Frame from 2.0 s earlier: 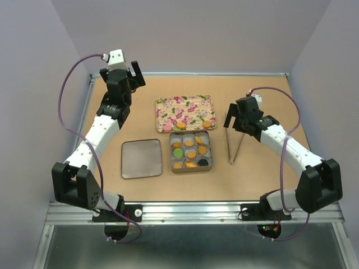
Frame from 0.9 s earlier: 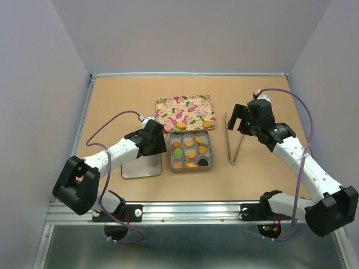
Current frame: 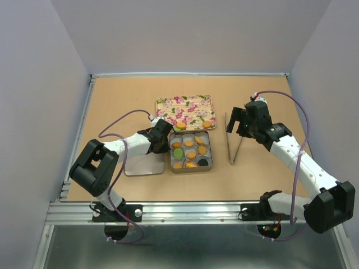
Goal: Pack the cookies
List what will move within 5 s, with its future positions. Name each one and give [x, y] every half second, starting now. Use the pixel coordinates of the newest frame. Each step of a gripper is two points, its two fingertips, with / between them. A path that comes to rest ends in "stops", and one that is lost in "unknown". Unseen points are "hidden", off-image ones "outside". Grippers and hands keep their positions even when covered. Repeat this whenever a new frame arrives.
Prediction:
square metal tin lid: [144, 156] [140, 140] [147, 113] [160, 78] [168, 64] [172, 66] [174, 68] [173, 71] [172, 74] [194, 83] [198, 122]
robot's left gripper: [165, 150]/[165, 150] [157, 148]/[157, 148] [156, 81]/[156, 81] [155, 50]/[155, 50] [162, 56]/[162, 56] [159, 51]/[159, 51] [158, 52]/[158, 52] [152, 58]/[152, 58] [146, 71]/[144, 68] [142, 96]/[137, 90] [134, 105]/[139, 102]
robot's right gripper: [229, 126]/[248, 131] [229, 126]/[248, 131] [212, 103]/[228, 106] [210, 79]/[205, 89] [199, 69]/[191, 81] [188, 65]/[178, 77] [184, 69]/[178, 77] [184, 70]/[180, 74] [184, 68]/[183, 69] [207, 73]/[206, 74] [206, 120]/[206, 120]

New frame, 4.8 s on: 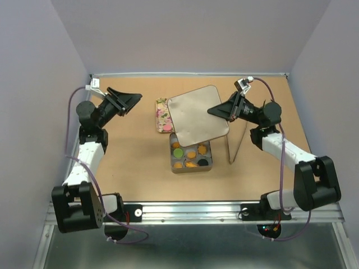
square metal tin lid: [198, 115] [198, 133] [198, 141] [197, 146] [195, 148] [194, 148] [194, 148] [194, 151] [195, 153] [194, 153] [194, 149]
robot's left gripper: [139, 98]/[140, 95] [145, 126]/[150, 124] [156, 133]/[160, 131] [163, 139]/[165, 138] [164, 139]/[165, 138] [164, 138]/[166, 138] [164, 139]/[165, 138] [164, 139]/[165, 138] [164, 139]/[165, 138] [167, 143]/[169, 142] [170, 146]/[171, 146]
robot's right gripper: [208, 108]/[207, 109] [204, 129]/[204, 129] [205, 136]/[205, 137] [203, 142]/[203, 143] [204, 145]/[204, 146] [204, 144]/[204, 149] [205, 145]/[207, 149] [207, 147]/[213, 151] [209, 148]/[214, 151] [208, 141]/[211, 143] [209, 139]/[211, 140]

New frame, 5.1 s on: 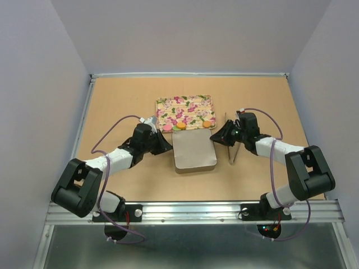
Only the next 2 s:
robot's left gripper: [171, 147]/[173, 147] [171, 149]/[172, 149] [167, 139]/[169, 139] [153, 114]/[162, 113] [111, 111]/[131, 107]
robot's right gripper: [209, 138]/[211, 139] [210, 136]/[212, 138] [208, 135]/[216, 142] [221, 105]/[235, 107] [234, 120]/[249, 121]

